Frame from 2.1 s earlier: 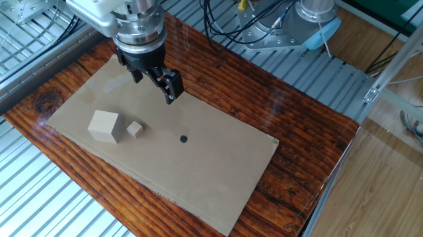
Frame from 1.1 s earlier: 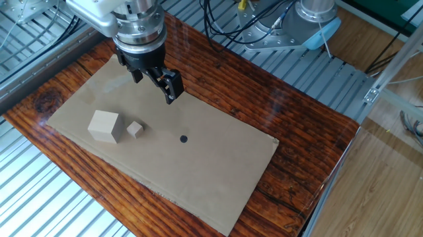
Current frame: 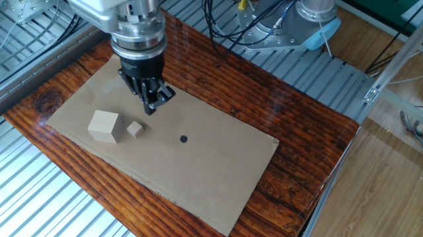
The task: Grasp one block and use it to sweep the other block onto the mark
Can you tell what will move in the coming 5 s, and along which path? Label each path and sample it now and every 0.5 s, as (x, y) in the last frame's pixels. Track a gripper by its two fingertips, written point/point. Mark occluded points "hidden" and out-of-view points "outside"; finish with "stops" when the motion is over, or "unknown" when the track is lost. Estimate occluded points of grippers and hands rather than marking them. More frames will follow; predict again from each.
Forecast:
gripper: (150, 110)/(150, 110) (139, 103)/(139, 102) (123, 90)/(122, 90) (117, 89)/(116, 89) (118, 90)/(117, 90) (129, 88)/(128, 88) (122, 90)/(118, 88) (116, 99)/(95, 91) (111, 105)/(81, 97) (119, 103)/(83, 96) (119, 103)/(95, 97)

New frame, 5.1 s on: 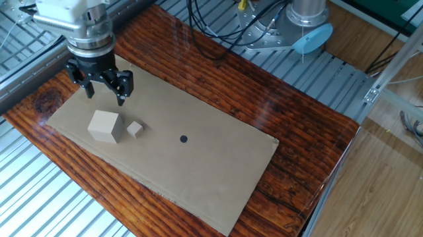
gripper: (118, 103)/(96, 98) (121, 105)/(102, 98) (129, 106)/(98, 97) (123, 107)/(91, 100) (118, 112)/(85, 107) (117, 119)/(84, 114) (118, 123)/(85, 118) (120, 126)/(88, 121) (120, 128)/(93, 124) (118, 129)/(96, 125) (116, 128)/(98, 125)

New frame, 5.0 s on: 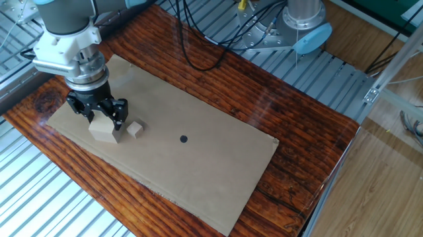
large wooden block: (106, 127) (107, 127) (110, 126) (113, 126) (114, 128) (114, 130) (114, 131) (114, 132) (115, 131) (117, 130) (122, 130)
gripper: (116, 128)/(98, 125) (118, 128)/(99, 124) (121, 129)/(102, 125) (123, 127)/(104, 123) (124, 129)/(105, 125) (125, 132)/(104, 127) (126, 134)/(101, 127) (127, 135)/(102, 129) (127, 135)/(105, 130) (128, 134)/(107, 129) (134, 132)/(112, 127)

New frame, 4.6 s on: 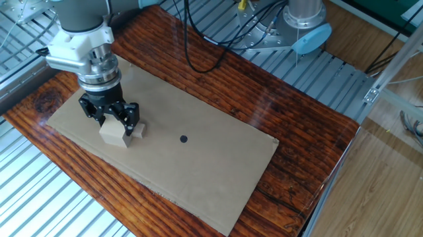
large wooden block: (117, 130) (123, 130) (129, 131) (134, 133) (142, 135) (148, 136) (153, 137) (158, 138) (156, 137) (150, 136) (139, 133)
small wooden block: (138, 130) (144, 132) (150, 133) (155, 135) (162, 138) (169, 139) (174, 141) (178, 143) stops
gripper: (129, 134)/(107, 129) (134, 132)/(113, 127) (140, 134)/(118, 129) (147, 137)/(125, 132) (154, 139)/(133, 133) (160, 140)/(139, 133) (165, 141)/(143, 134) (171, 141)/(149, 134) (171, 140)/(150, 134) (163, 139)/(142, 133) (151, 133)/(119, 126)

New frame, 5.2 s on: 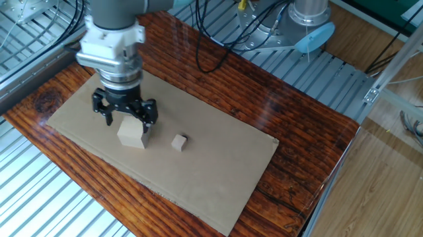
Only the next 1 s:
gripper: (144, 131)/(112, 124) (124, 126)/(117, 125) (117, 124)/(113, 124)

